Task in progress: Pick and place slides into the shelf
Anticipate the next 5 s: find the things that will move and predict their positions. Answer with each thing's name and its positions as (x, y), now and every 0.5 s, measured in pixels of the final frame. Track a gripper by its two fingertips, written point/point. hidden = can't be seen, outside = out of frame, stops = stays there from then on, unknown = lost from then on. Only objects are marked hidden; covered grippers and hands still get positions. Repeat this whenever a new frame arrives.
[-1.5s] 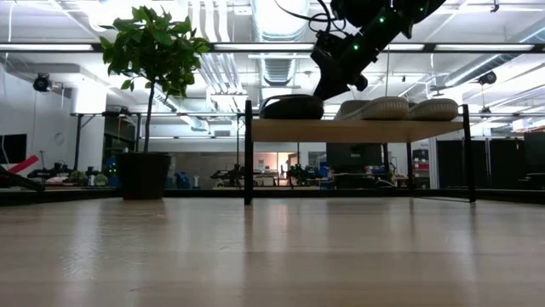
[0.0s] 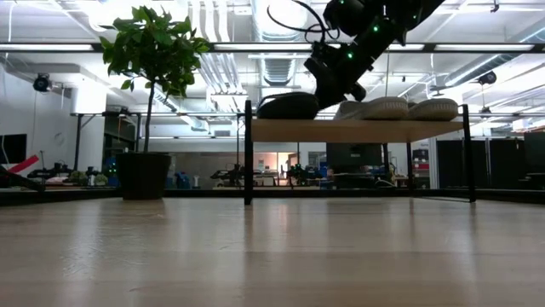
robot's right gripper: (308, 111)/(308, 111) (307, 108)/(307, 108) (315, 113)/(315, 113) (308, 113)/(308, 113) (300, 117)/(300, 117) (302, 116)/(302, 116) (311, 116)/(311, 116) (326, 117)/(326, 117) (333, 119)/(333, 119) (334, 114)/(334, 114) (319, 100)/(319, 100)

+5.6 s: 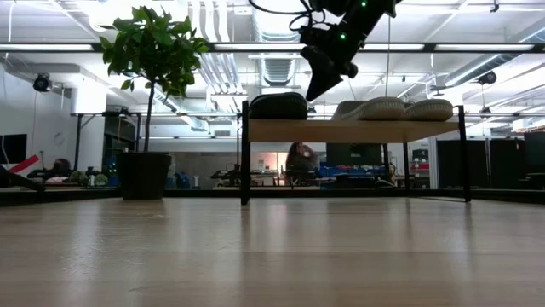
robot's right gripper: (309, 99)/(309, 99) (307, 100)/(307, 100) (301, 102)/(301, 102) (295, 99)/(295, 99) (303, 102)/(303, 102) (304, 114)/(304, 114) (299, 119)/(299, 119) (295, 110)/(295, 110) (304, 121)/(304, 121) (298, 120)/(298, 120) (298, 125)/(298, 125)

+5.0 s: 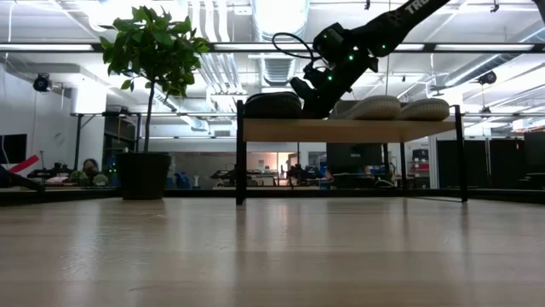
black slide sandal: (272, 106) (270, 105) (265, 104) stops
robot's right gripper: (298, 125)/(298, 125) (289, 133)/(289, 133) (284, 130)/(284, 130) (282, 126)/(282, 126) (280, 123)/(280, 123) (273, 102)/(273, 102) (279, 9)/(279, 9) outside outside outside outside

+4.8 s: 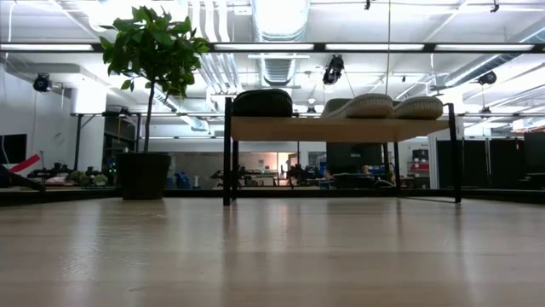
black slide sandal: hidden hidden hidden hidden hidden hidden hidden (160, 26) (214, 14) (267, 3) (267, 3)
robot's left gripper: outside outside outside outside outside outside outside (97, 12)/(97, 11) outside outside outside

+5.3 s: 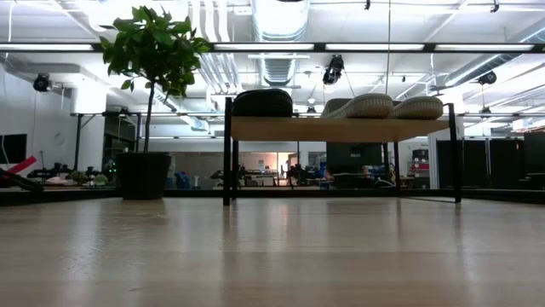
black slide sandal: hidden hidden hidden hidden hidden hidden hidden hidden (227, 1) (287, 8) (313, 18)

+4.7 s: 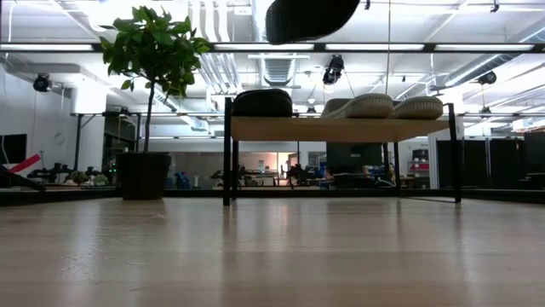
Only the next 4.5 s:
black slide sandal: (312, 10) (314, 23) (317, 48) (322, 80) (313, 73) (308, 79) (306, 84) (301, 84) (298, 80) (304, 64)
robot's right gripper: outside (334, 0)/(337, 0) (332, 34)/(335, 34) (331, 65)/(334, 65) (321, 57)/(324, 57) (315, 58)/(318, 58) (315, 69)/(317, 69) (300, 66)/(302, 66) (305, 68)/(308, 68) (313, 50)/(316, 50)

